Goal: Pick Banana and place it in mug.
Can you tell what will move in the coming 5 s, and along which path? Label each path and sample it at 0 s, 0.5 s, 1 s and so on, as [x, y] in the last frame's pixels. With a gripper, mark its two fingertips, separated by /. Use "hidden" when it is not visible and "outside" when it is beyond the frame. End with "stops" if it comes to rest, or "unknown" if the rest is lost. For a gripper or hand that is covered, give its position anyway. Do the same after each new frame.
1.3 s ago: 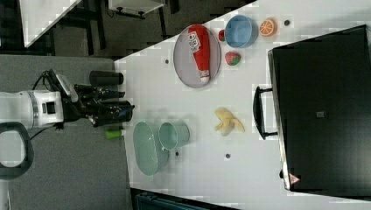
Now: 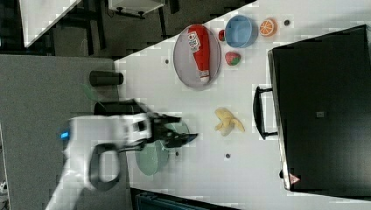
peeled yellow toy banana: [228, 121] [228, 121] [228, 123] [225, 123] [223, 123] [213, 120] [165, 114] [140, 123] [123, 132] [138, 135] [154, 137]
black robot gripper: [198, 135]/[181, 120] [216, 131]/[207, 125] [238, 129]/[231, 127] [240, 130]/[234, 128] [235, 131]/[230, 129] [223, 129]/[219, 128] [177, 126]/[173, 125] [150, 135]/[147, 134] [132, 144]/[129, 142] [146, 147]/[143, 144] [159, 148]/[154, 143]

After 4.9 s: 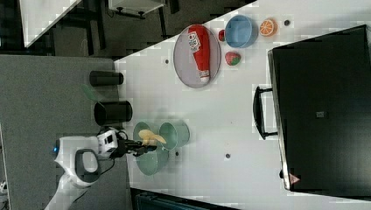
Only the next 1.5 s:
peeled yellow toy banana: [150, 137] [165, 137] [172, 137] [172, 137]
black robot gripper: [157, 149]/[154, 146] [165, 144]/[156, 137] [162, 145]/[150, 134] [153, 149]/[141, 136]

